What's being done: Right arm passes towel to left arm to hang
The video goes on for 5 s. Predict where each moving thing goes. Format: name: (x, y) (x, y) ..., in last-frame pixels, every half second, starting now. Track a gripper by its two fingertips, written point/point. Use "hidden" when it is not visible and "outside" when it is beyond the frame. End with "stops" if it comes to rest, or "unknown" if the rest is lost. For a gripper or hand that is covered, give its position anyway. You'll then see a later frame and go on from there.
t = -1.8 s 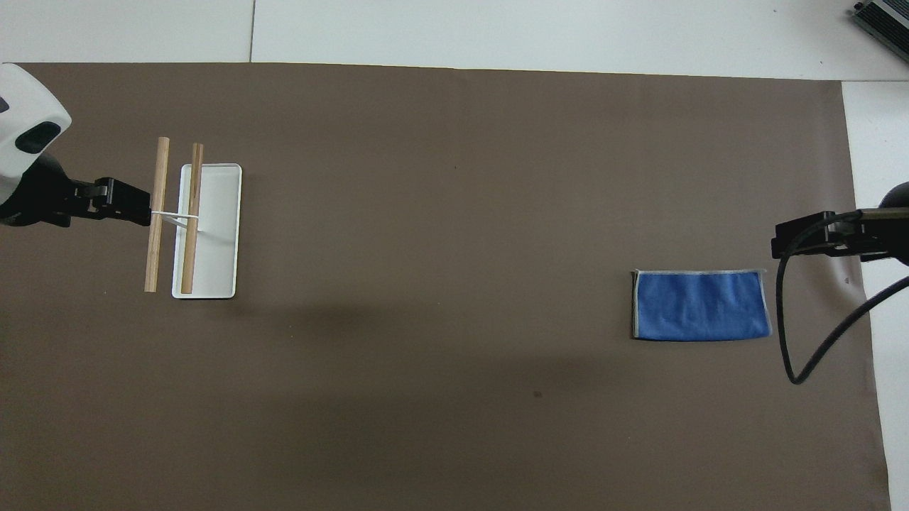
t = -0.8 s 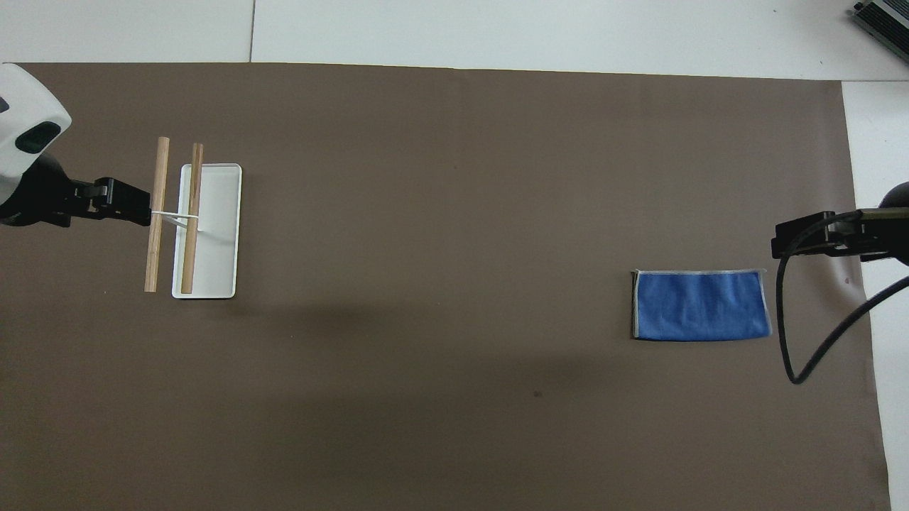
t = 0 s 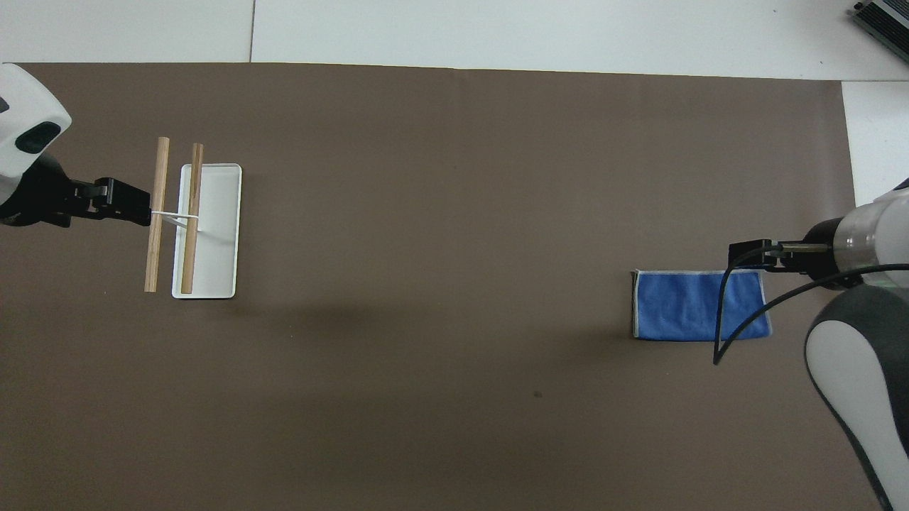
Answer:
blue towel: (700, 305) (700, 305) (700, 305) (700, 305) (700, 305) (700, 305) (699, 300) (655, 284) (610, 276) (530, 285) (490, 278)
robot's left gripper: (143, 216)/(68, 218) (143, 216)/(68, 218) (143, 216)/(68, 218) (143, 216)/(68, 218) (143, 216)/(68, 218) (143, 216)/(68, 218) (143, 216)/(68, 218) (143, 216)/(68, 218) (152, 218)/(76, 218) (176, 219)/(101, 223) (253, 194)/(198, 231)
robot's right gripper: (808, 264)/(740, 259) (759, 281)/(702, 279) (744, 281)/(692, 282) (728, 287)/(679, 289) (719, 297)/(672, 299) (712, 299)/(673, 302) (693, 299)/(685, 299) (669, 280)/(661, 279) (612, 274)/(604, 271) (544, 284)/(536, 280) (499, 276)/(491, 271)

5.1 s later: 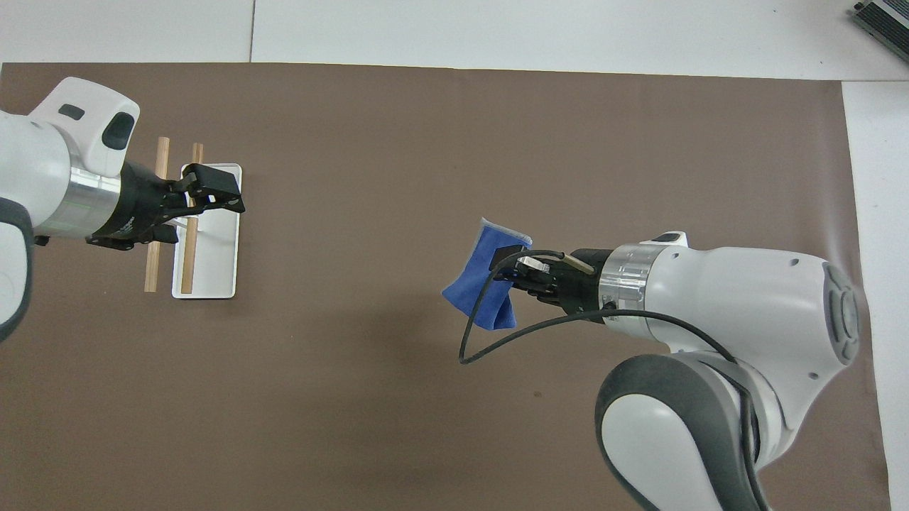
blue towel: (486, 277) (463, 274) (418, 268) (418, 267) (418, 267) (418, 267) (418, 267) (416, 267) (416, 266) (419, 272) (391, 270)
robot's left gripper: (261, 190)/(209, 231) (307, 184)/(272, 236) (311, 188)/(280, 241) (319, 179)/(301, 240) (334, 188)/(322, 252) (337, 205)/(338, 269) (374, 223)/(384, 287) (372, 207)/(384, 270) (384, 222)/(389, 257) (401, 255)/(401, 256) (380, 243)/(380, 244)
robot's right gripper: (497, 275)/(490, 270) (464, 271)/(457, 265) (436, 265)/(430, 258) (435, 264)/(429, 257) (435, 264)/(429, 257) (435, 264)/(429, 257) (435, 264)/(429, 257) (435, 264)/(429, 257) (435, 264)/(429, 257) (435, 263)/(429, 257) (450, 272)/(425, 246)

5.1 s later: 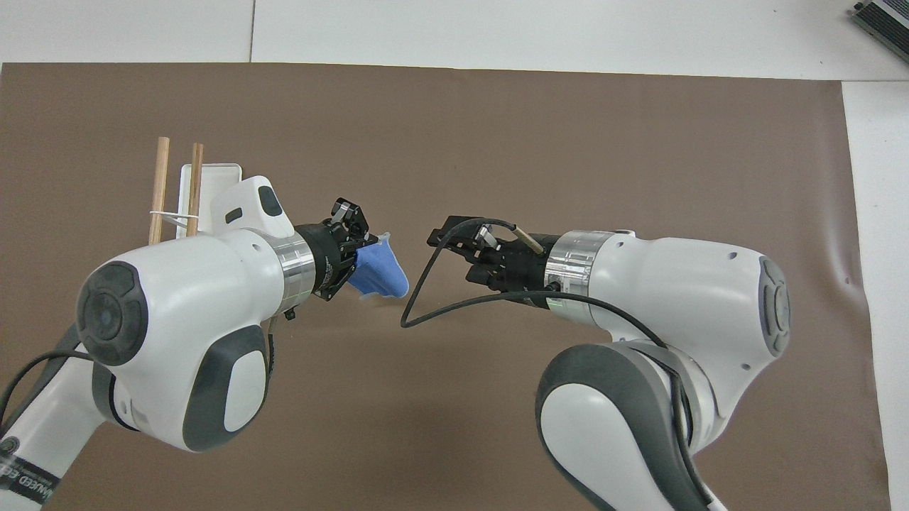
blue towel: (378, 268) (310, 240) (220, 219) (197, 214) (169, 202) (168, 202) (170, 205) (177, 209) (188, 207) stops
robot's left gripper: (372, 237)/(371, 239) (295, 200)/(294, 202) (174, 191)/(174, 192) (125, 193)/(124, 194) (85, 185)/(85, 186) (84, 182)/(84, 184) (103, 204)/(103, 206) (116, 220)/(115, 224) (112, 226)/(97, 249) (52, 230)/(20, 245) (83, 244)/(41, 253)
robot's right gripper: (458, 272)/(429, 243) (587, 281)/(536, 251) (681, 282)/(613, 262) (758, 241)/(682, 229) (762, 240)/(687, 231) (777, 238)/(701, 229) (798, 242)/(722, 234) (810, 247)/(733, 237) (813, 252)/(736, 242) (827, 253)/(750, 247) (831, 255)/(755, 249)

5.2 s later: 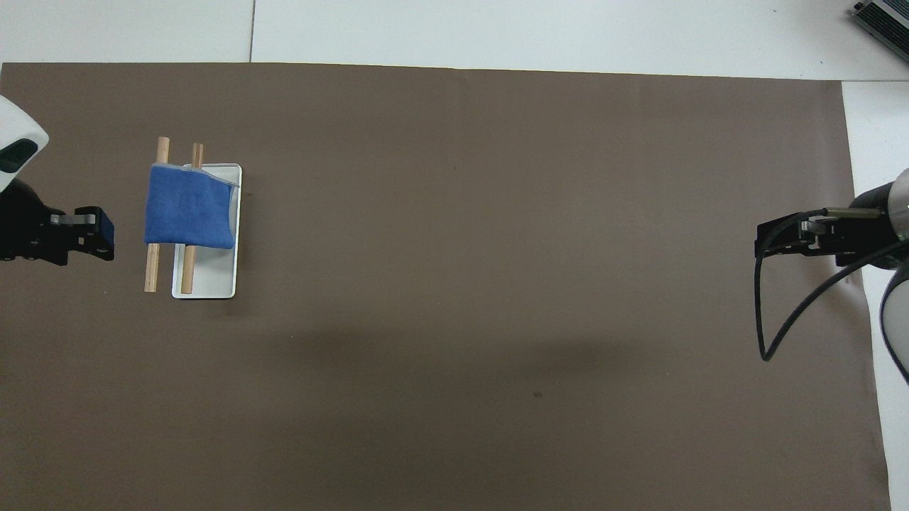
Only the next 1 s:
robot's left gripper: (106, 251)/(62, 256) (126, 252)/(50, 259) (116, 235)/(34, 244)

